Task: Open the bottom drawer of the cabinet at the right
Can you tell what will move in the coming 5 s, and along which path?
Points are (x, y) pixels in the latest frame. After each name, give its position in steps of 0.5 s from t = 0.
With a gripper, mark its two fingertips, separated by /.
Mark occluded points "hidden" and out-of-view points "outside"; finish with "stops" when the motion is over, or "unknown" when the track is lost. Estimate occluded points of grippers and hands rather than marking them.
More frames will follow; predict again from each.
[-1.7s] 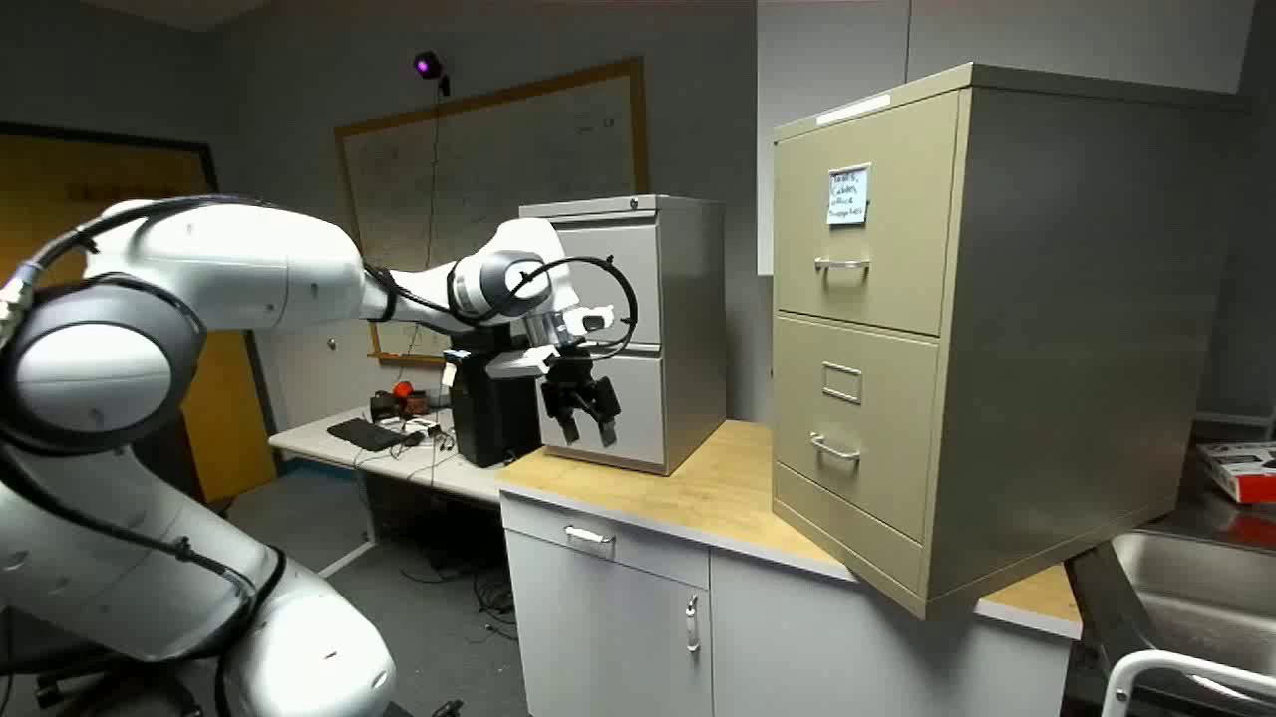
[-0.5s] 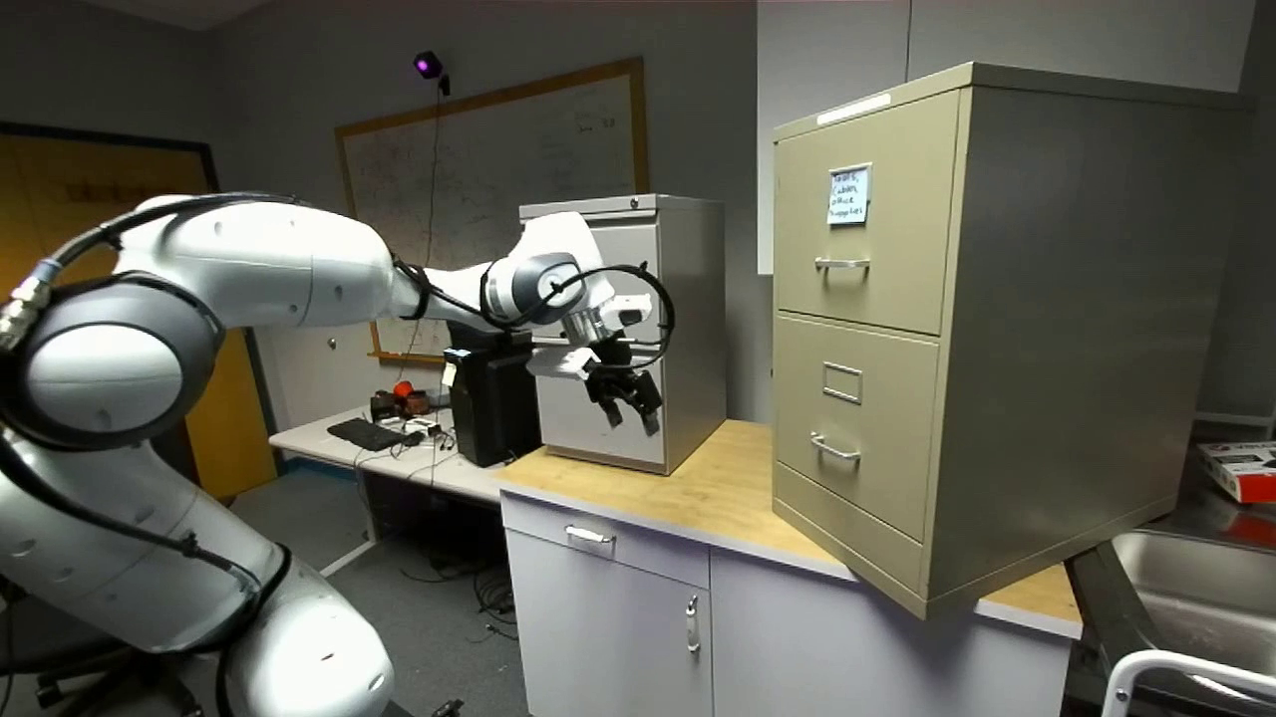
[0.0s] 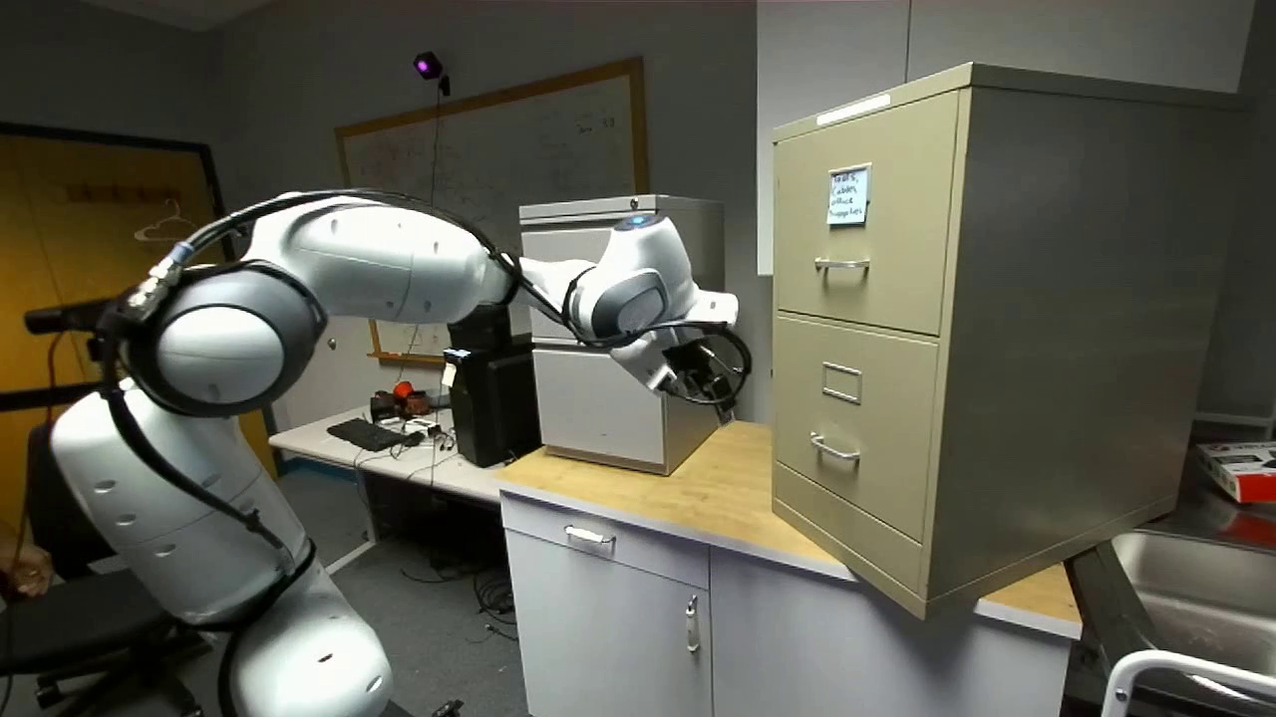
gripper: (727, 419)/(697, 395) (765, 434)/(748, 395) (787, 450)/(777, 404) (816, 465)/(809, 416) (849, 466)/(842, 417) (841, 469)/(833, 421) (823, 469)/(819, 440) (815, 448)/(815, 446) (817, 454)/(817, 448) (835, 512)/(835, 475) (848, 520)/(851, 467)

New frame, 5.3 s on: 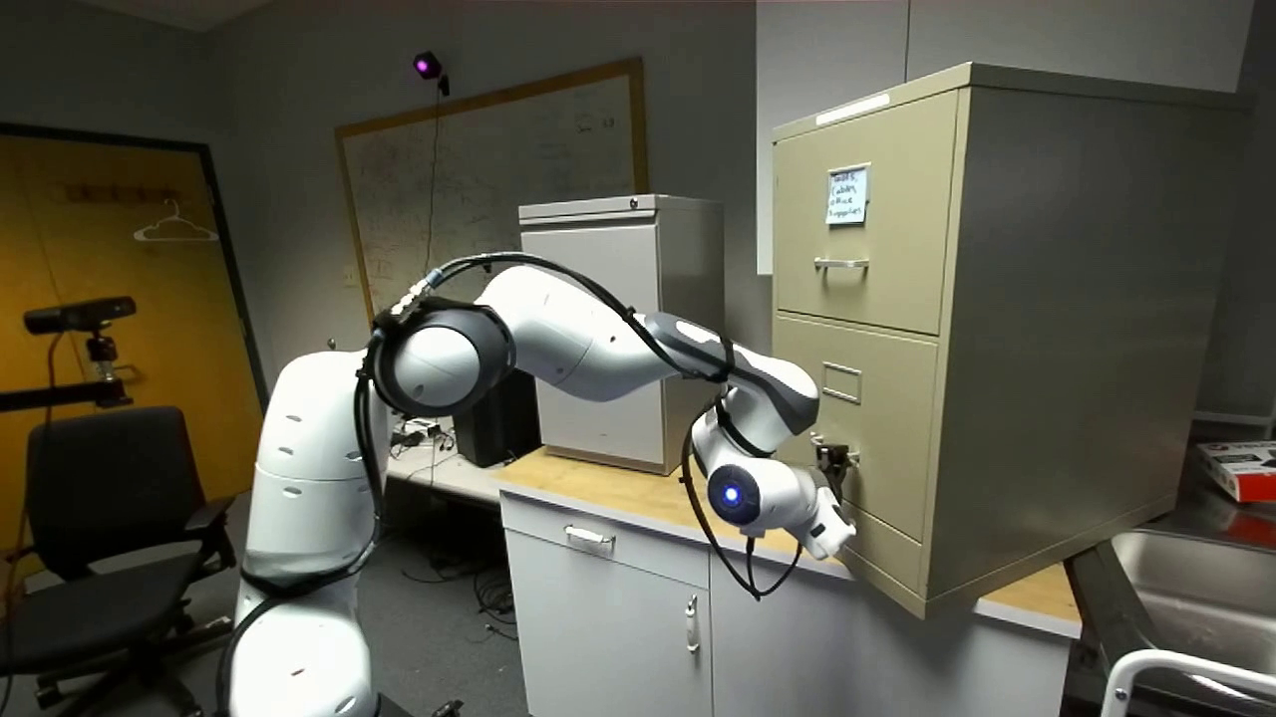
gripper: (847, 520)/(849, 466) (850, 536)/(852, 480) (865, 536)/(867, 478) (878, 504)/(876, 445) (883, 466)/(874, 410) (869, 454)/(859, 401) (847, 470)/(840, 421) (831, 476)/(825, 432) (829, 461)/(826, 445) (828, 454)/(827, 452) (823, 458)/(822, 456)

